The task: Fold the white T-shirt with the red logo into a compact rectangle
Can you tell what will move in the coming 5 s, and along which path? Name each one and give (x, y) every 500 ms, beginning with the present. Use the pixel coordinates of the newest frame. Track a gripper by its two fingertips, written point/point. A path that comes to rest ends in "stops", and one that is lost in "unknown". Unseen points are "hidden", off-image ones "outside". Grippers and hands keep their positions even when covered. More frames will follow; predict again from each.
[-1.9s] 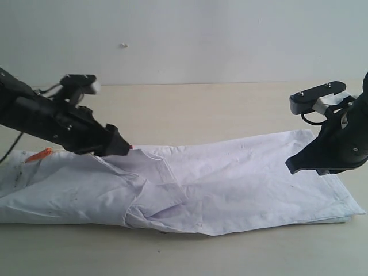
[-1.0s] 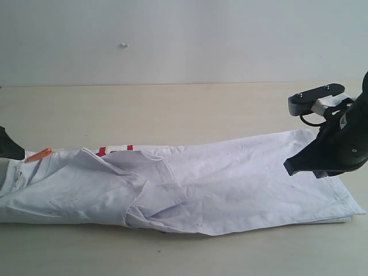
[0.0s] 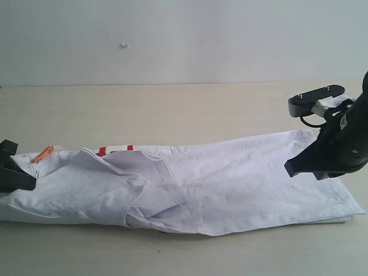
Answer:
robot's left gripper: (33, 187)/(36, 184) (21, 191)/(29, 186) (8, 181)/(24, 169) (36, 183)/(36, 183) (49, 212)/(49, 212) (22, 212)/(23, 212) (12, 195)/(13, 195) outside/(3, 178) outside/(3, 178) outside/(18, 181) (23, 206)/(34, 198)

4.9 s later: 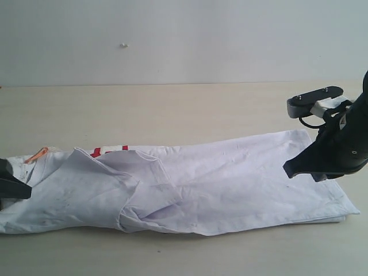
white T-shirt with red logo: (178, 186) (169, 184) (168, 178) (179, 167) (203, 170) (231, 180) (244, 188) (244, 191) (220, 189) (182, 187) (177, 187)
robot's left gripper: (16, 205)/(33, 193) (28, 202)/(31, 200) outside/(3, 134) (77, 93)/(79, 90) (182, 95)/(186, 94) (269, 136)/(274, 135) (277, 153)/(309, 149) (229, 197)/(248, 203) (198, 214)/(215, 216) (160, 207)/(176, 205) (174, 151)/(183, 148)
robot's right gripper: (314, 178)/(315, 178) (314, 178)/(315, 178) (314, 178)/(314, 178) (331, 173)/(331, 173) outside (363, 165)/(364, 165) (363, 166)/(363, 166) (307, 168)/(307, 168) (275, 176)/(275, 176) (238, 161)/(238, 161) (240, 168)/(241, 168)

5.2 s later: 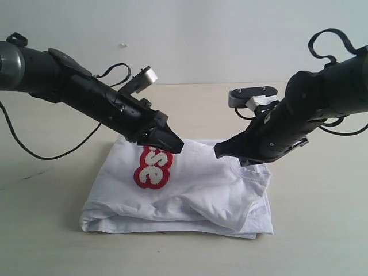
white T-shirt with red logo: (177, 187) (175, 185) (173, 183) stops
robot's left gripper: (180, 150)/(183, 149) (169, 165)/(180, 164) (158, 140)/(166, 136) (126, 97)/(127, 97) (86, 79)/(86, 79) (18, 80)/(18, 80) (6, 81)/(6, 81) (6, 82)/(6, 82) outside outside outside
robot's right gripper: (241, 162)/(241, 162) (256, 162)/(256, 162) (276, 189)/(276, 189) (297, 163)/(297, 163) (350, 108)/(350, 108) outside outside stops

